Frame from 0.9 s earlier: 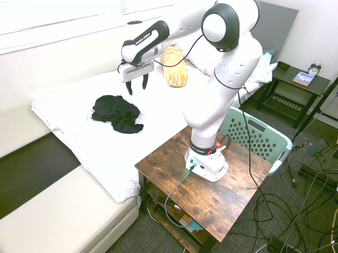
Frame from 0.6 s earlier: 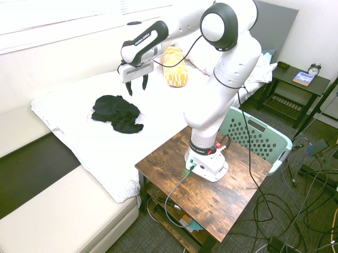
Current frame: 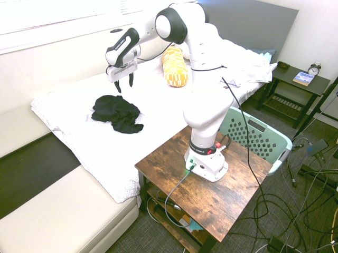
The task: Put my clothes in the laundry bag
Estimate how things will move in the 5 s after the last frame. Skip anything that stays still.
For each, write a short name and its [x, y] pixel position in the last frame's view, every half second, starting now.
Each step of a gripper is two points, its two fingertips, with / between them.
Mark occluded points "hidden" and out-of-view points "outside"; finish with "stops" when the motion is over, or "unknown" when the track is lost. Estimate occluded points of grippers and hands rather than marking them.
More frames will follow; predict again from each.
black garment: [117, 113] [117, 113] [117, 113] [117, 114] [117, 114] [118, 114] [118, 113] [120, 99] [134, 71] [188, 71] [245, 84]
robot gripper: [120, 93]/[131, 87] [115, 113]/[125, 105] [110, 119]/[120, 111] [109, 120]/[118, 111] [111, 120]/[119, 113] [115, 117]/[119, 114] [118, 107]/[121, 105] [119, 75]/[121, 74] [134, 39]/[137, 38] [186, 35]/[189, 34] [242, 47]/[245, 47]

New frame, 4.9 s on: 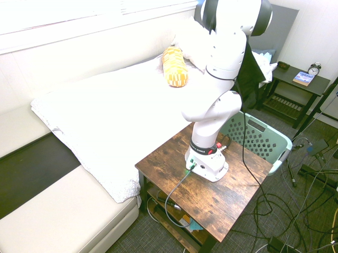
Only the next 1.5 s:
black garment: [246, 79] [241, 116] [239, 151] [239, 151]
robot gripper: [241, 41]/[244, 41] [250, 83]/[253, 83] [248, 101]/[253, 101] [226, 77]/[239, 79]

